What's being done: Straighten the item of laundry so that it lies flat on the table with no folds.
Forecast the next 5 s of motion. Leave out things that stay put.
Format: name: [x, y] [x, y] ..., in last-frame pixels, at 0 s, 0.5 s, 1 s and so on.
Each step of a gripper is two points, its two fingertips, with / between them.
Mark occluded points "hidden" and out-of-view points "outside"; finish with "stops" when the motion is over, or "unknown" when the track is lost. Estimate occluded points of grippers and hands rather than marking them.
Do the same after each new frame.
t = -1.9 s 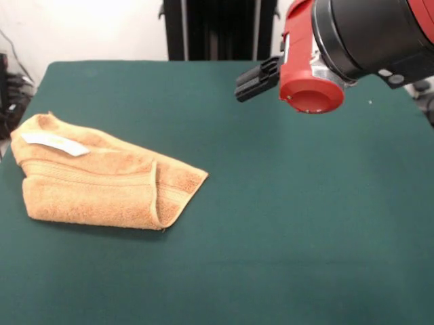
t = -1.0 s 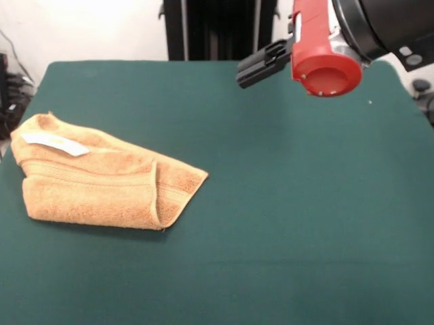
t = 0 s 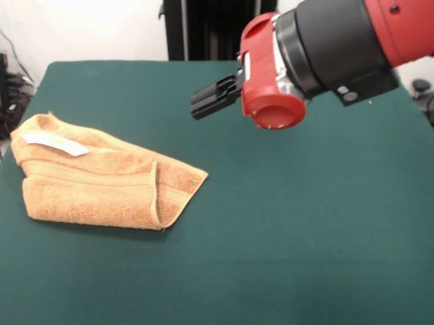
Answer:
gripper: [190, 109]/[190, 109] [182, 133]/[182, 133] [193, 149]/[193, 149] [190, 175]/[190, 175] [186, 190]/[186, 190] [173, 180]/[173, 180] [164, 177]/[164, 177] [161, 177]/[161, 177] [157, 176]/[157, 176] stops

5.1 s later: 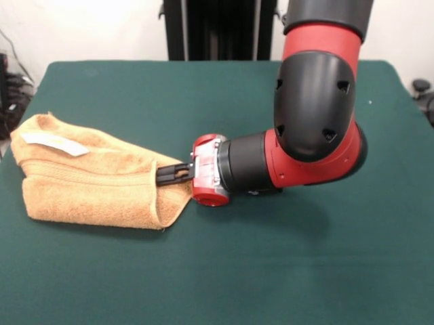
orange towel: [98, 179] [98, 179] [98, 179] [98, 179] [98, 179] [98, 179] [95, 174] [86, 168] [97, 177] stops
gripper: [155, 178]/[155, 178] [150, 176]/[150, 176] [150, 176]/[150, 176] [150, 176]/[150, 176] [141, 177]/[141, 177] [134, 178]/[134, 178] [112, 150]/[112, 150] [60, 82]/[60, 82] outside outside outside

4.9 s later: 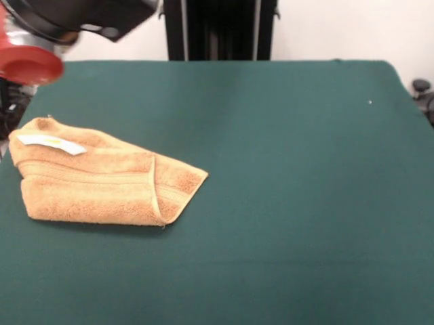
gripper: outside [40, 97]/[40, 97] [93, 110]/[93, 110] [142, 149]/[142, 149] [162, 182]/[162, 182] [156, 190]/[156, 190] [161, 184]/[161, 184] [175, 197]/[175, 197] [176, 191]/[176, 191] [175, 175]/[175, 175] [176, 177]/[176, 177]

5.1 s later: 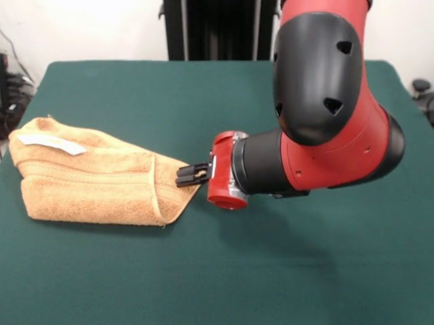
gripper: [175, 179]/[175, 179] [176, 182]/[176, 182] [173, 173]/[173, 173] [171, 169]/[171, 169] [170, 175]/[170, 175] [169, 194]/[169, 194] [159, 187]/[159, 187] [140, 171]/[140, 171] [142, 190]/[142, 190] [151, 194]/[151, 194] [153, 195]/[153, 195]

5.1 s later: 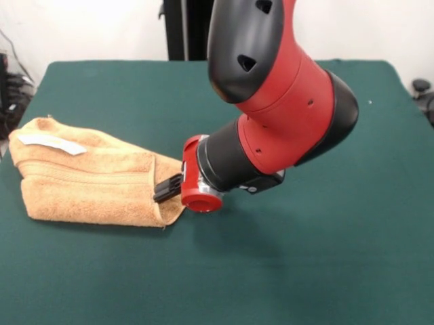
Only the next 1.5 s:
gripper: [153, 195]/[153, 195] [153, 195]/[153, 195] [152, 191]/[152, 191] [147, 176]/[147, 176]

